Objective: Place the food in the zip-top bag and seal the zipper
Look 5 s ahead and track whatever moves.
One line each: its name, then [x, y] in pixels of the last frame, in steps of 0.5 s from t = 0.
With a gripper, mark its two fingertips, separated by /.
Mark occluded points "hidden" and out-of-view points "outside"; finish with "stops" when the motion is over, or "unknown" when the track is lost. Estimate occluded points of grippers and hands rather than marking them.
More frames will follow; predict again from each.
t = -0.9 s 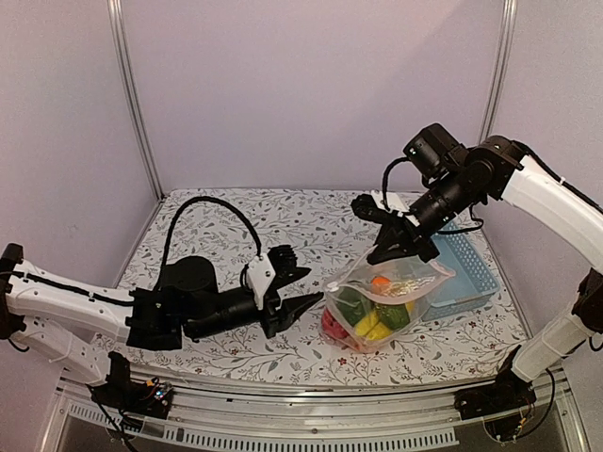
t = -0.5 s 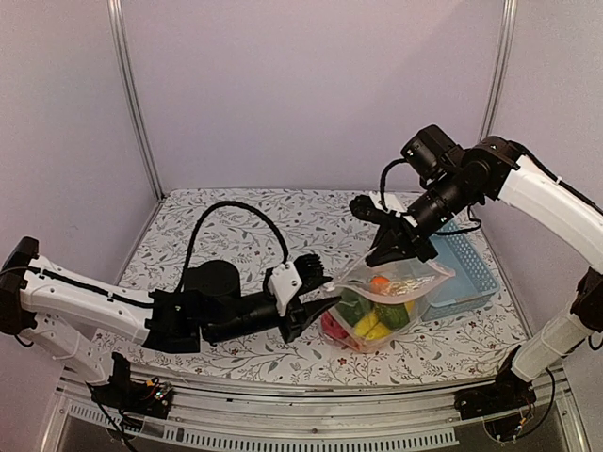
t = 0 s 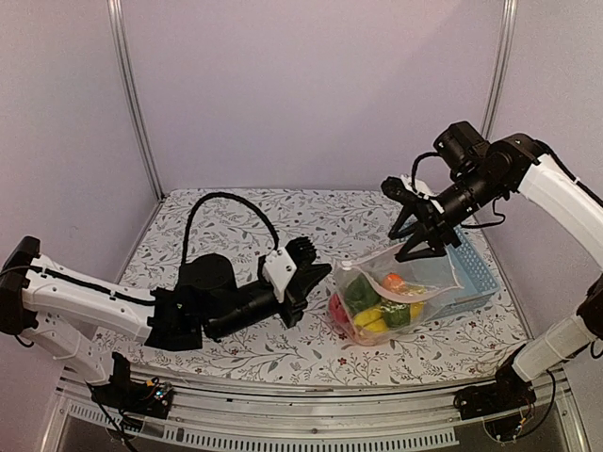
clear zip-top bag with toy food: [391, 295] [398, 304] [398, 302] [392, 298] [338, 285] [326, 281] [323, 280] [325, 279] [322, 270] [319, 271] [319, 276]
robot's left gripper: [328, 267]/[329, 268] [336, 261]/[345, 277] [334, 269]/[344, 293] [350, 276]/[350, 276] [300, 238]/[300, 238] [284, 237]/[284, 237] [278, 235]/[285, 240] [278, 235]/[278, 235] [276, 233]/[276, 233] [287, 229]/[287, 229] [294, 234]/[294, 234]
robot's right gripper: [397, 260]/[391, 239] [415, 274]/[410, 262] [405, 267]/[402, 260] [407, 271]/[400, 255] [409, 264]/[398, 240] [402, 286]/[396, 262] [391, 254]/[391, 251] [396, 246]/[396, 246] [406, 229]/[404, 223] [371, 220]/[366, 193] [304, 234]/[299, 209]

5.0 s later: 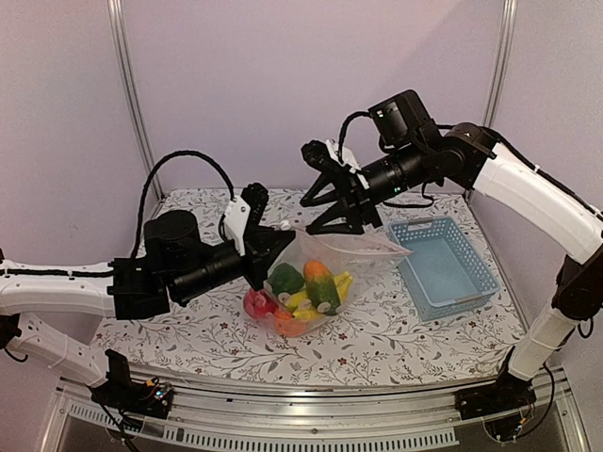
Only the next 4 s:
clear zip-top bag with toy food: [319, 276] [320, 278] [320, 279] [320, 279] [309, 280] [298, 279] [297, 274] [295, 286] [291, 299]
robot's left gripper: [293, 233]/[293, 233] [297, 236]/[297, 236] [297, 234]/[301, 238] [293, 231]/[293, 231] [277, 236]/[277, 236] [253, 234]/[253, 234] [260, 227]/[262, 228] [240, 179]/[270, 193] [174, 145]/[216, 152]
robot's right gripper: [307, 232]/[301, 207] [291, 238]/[288, 226] [290, 232]/[289, 229] [289, 230]/[289, 227] [291, 234]/[291, 231] [362, 233]/[362, 231] [384, 227]/[385, 215] [389, 213]/[393, 196] [423, 173]/[445, 157]

